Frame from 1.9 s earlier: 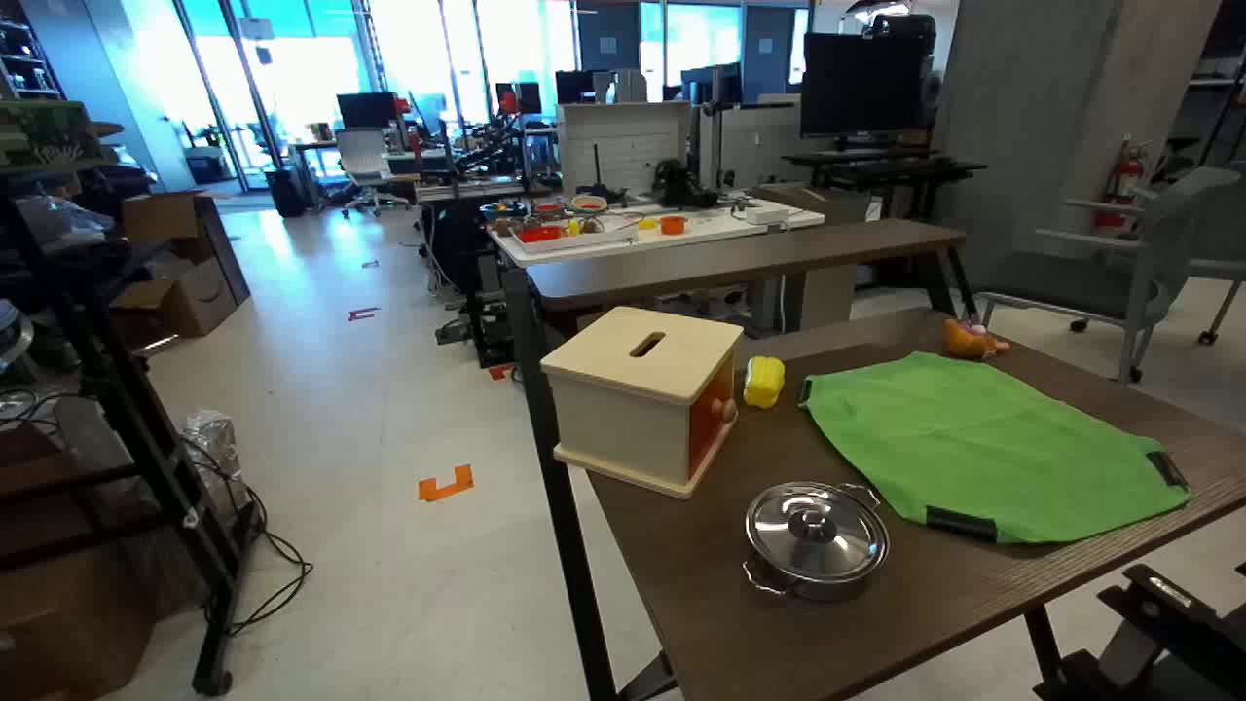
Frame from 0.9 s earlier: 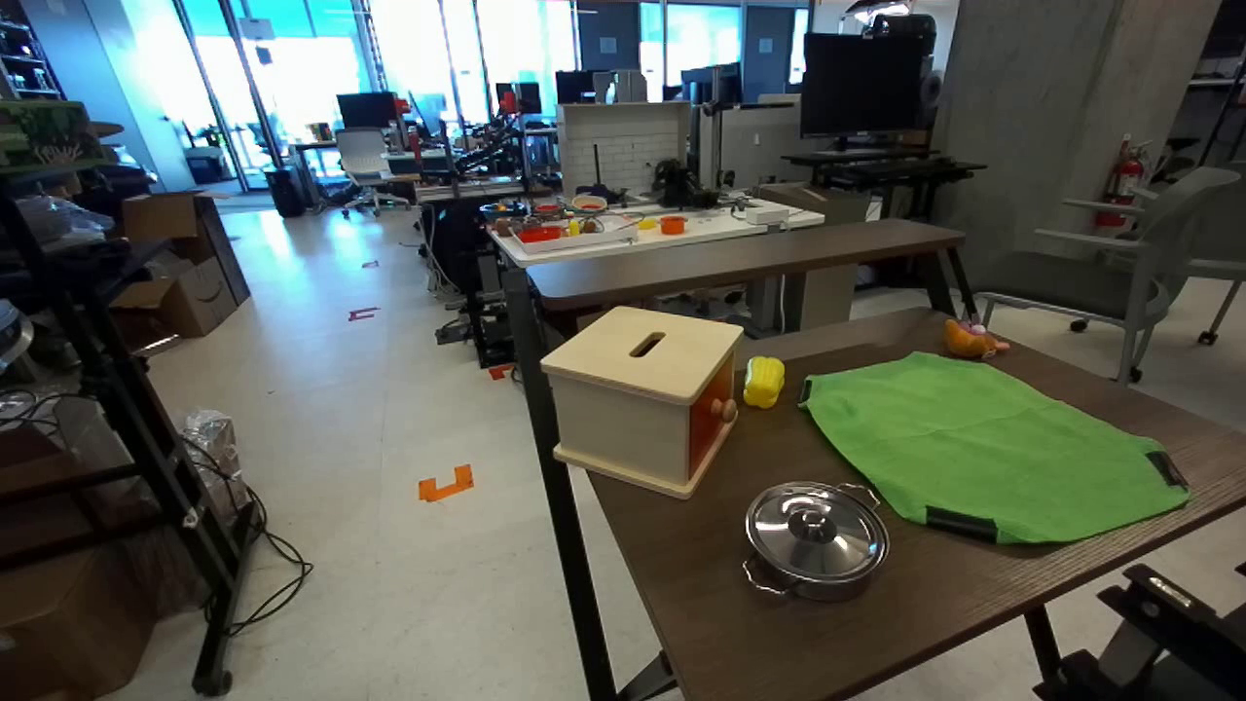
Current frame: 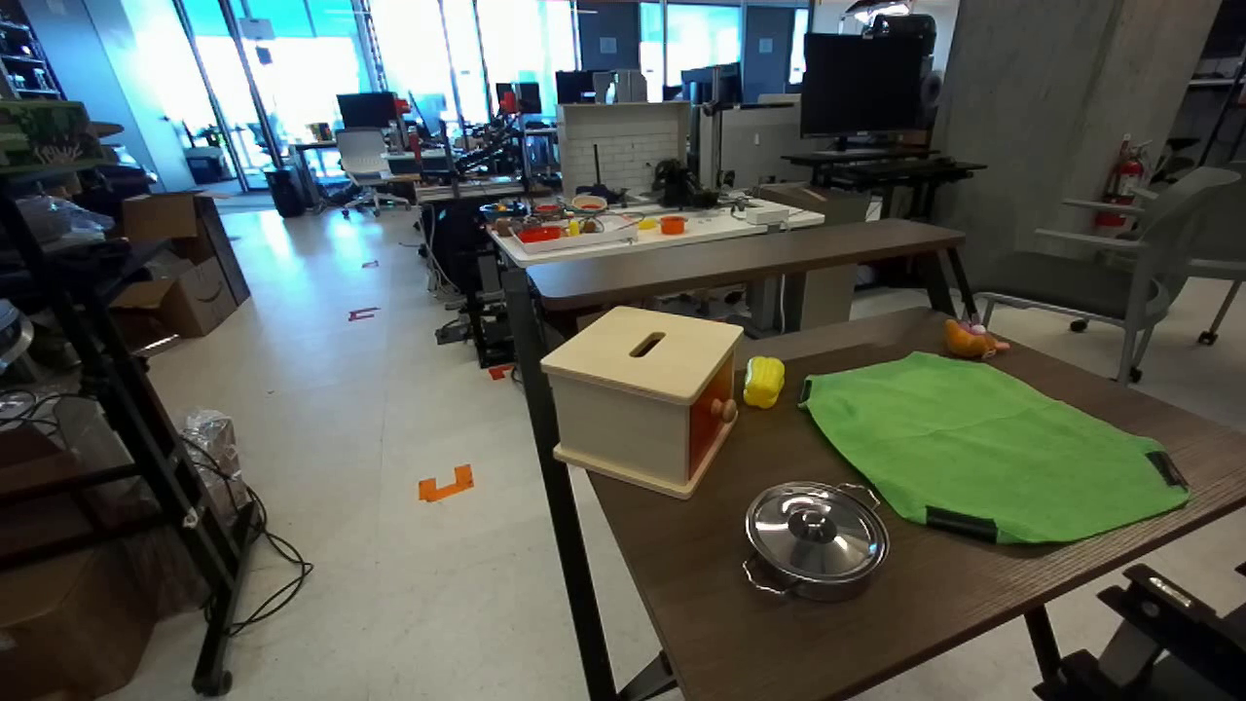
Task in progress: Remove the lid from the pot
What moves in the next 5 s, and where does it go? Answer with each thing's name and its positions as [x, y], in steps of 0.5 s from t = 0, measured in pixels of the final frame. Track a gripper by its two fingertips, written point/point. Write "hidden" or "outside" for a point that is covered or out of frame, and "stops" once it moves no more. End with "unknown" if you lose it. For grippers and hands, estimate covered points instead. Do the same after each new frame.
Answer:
steel pot lid: [816, 530] [816, 530] [816, 530] [816, 530] [816, 530] [816, 530] [816, 530] [816, 530] [816, 530] [816, 526] [828, 490]
gripper: outside outside outside outside [1120, 180]/[980, 201] [969, 335]/[850, 341] [899, 420]/[782, 425] [883, 464]/[771, 473] [889, 517]/[782, 533] [849, 524]/[795, 532] [833, 516]/[809, 520]

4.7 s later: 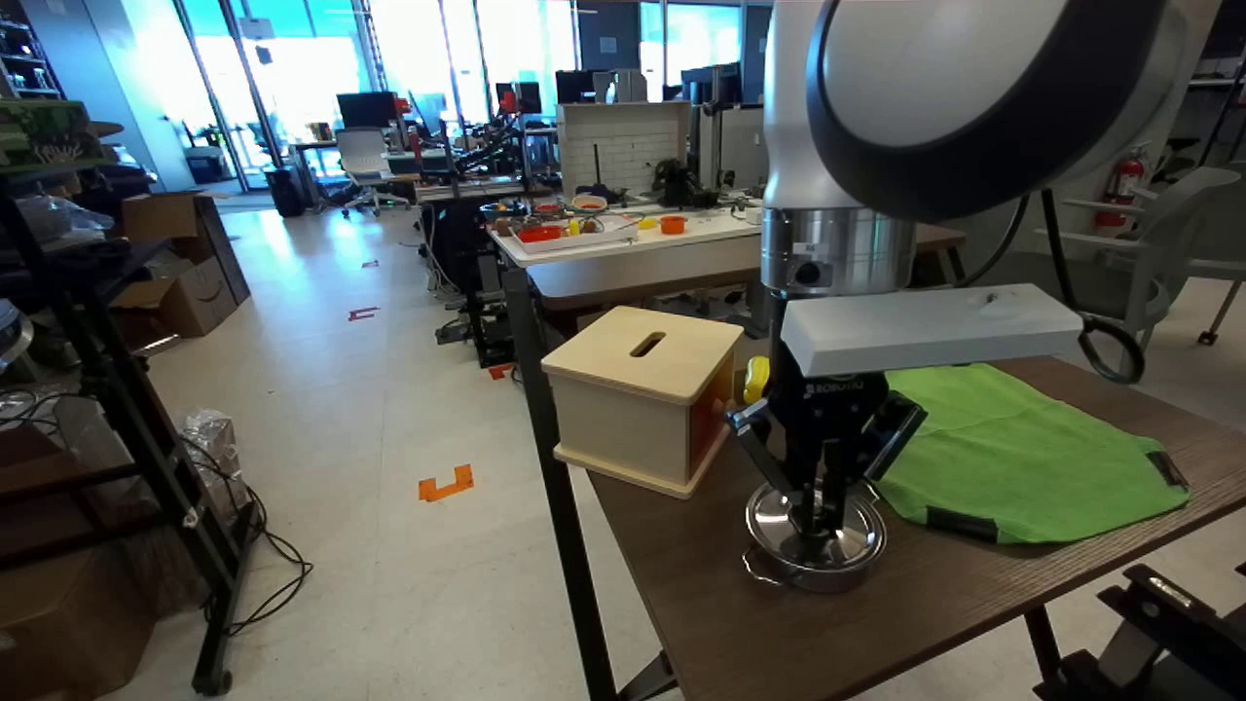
steel pot lid: [816, 524] [838, 460] [861, 396] [953, 329] [1105, 304] [1163, 316] [1157, 362] [1137, 395] [1124, 409] stops
gripper: [831, 521]/[806, 524] [835, 507]/[812, 510] [854, 416]/[831, 418] [971, 323]/[948, 322] [1136, 304]/[1111, 301] [1214, 309]/[1187, 305] [1178, 370]/[1153, 365] [1174, 407]/[1149, 402] [1145, 413]/[1121, 409] [1164, 410]/[1095, 396] [1184, 323]/[1071, 302]

